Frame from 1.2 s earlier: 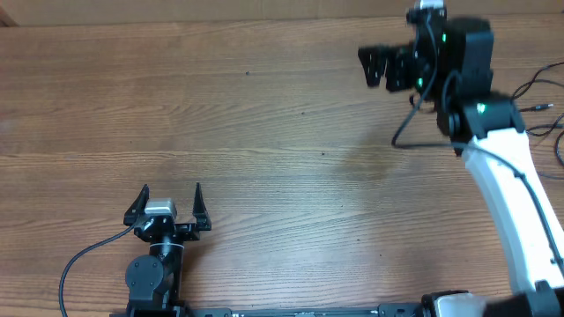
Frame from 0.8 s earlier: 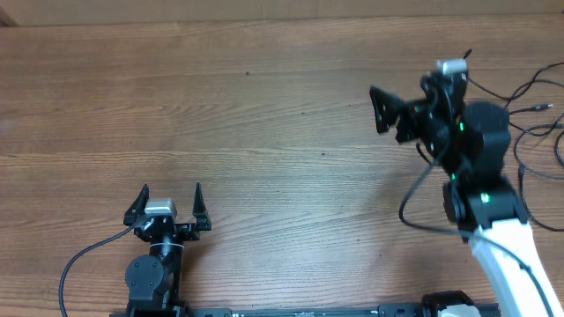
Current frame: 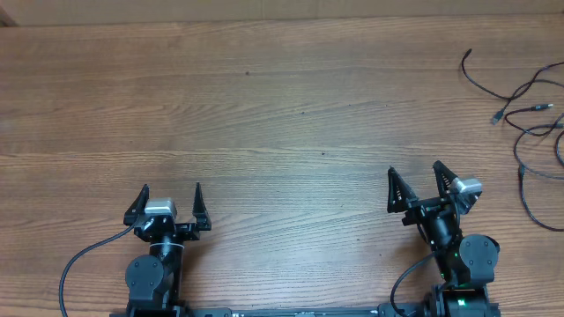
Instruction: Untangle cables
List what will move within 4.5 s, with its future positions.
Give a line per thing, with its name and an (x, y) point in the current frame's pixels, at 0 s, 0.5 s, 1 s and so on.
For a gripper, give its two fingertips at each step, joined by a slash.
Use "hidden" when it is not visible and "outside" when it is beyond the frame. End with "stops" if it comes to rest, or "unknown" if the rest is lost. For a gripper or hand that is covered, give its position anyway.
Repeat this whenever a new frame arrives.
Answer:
robot's right gripper: (393, 170)/(434, 164) (404, 177)/(446, 176) (406, 176)/(449, 176) (405, 177)/(450, 175) stops

